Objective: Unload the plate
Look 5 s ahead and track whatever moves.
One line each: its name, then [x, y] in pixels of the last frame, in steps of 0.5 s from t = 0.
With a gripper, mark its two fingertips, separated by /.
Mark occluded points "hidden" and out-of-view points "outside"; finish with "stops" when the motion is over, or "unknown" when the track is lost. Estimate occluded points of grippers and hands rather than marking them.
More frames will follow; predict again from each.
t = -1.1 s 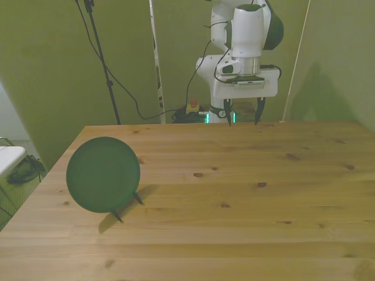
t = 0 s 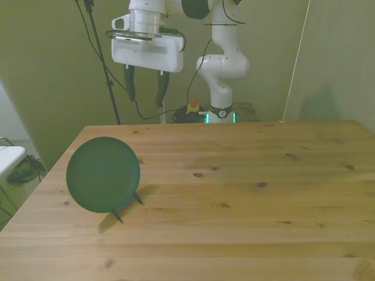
green plate: [103, 174] [103, 174] [103, 174] [103, 174] [103, 174] [103, 174] [104, 175] [115, 175] [160, 172] [205, 169] [223, 178]
black wire plate stand: [111, 191] [111, 191] [111, 191] [111, 191] [111, 191] [111, 191] [112, 191] [115, 191] [117, 189] [120, 188] [120, 187]
gripper: [131, 100]/[155, 105] [119, 100]/[143, 109] [90, 120]/[112, 136] [88, 127]/[110, 144] [89, 136]/[111, 153] [88, 137]/[110, 155] [92, 141]/[105, 152] [96, 144]/[99, 147] [96, 135]/[96, 135] [159, 126]/[159, 126] [214, 187]/[214, 187]

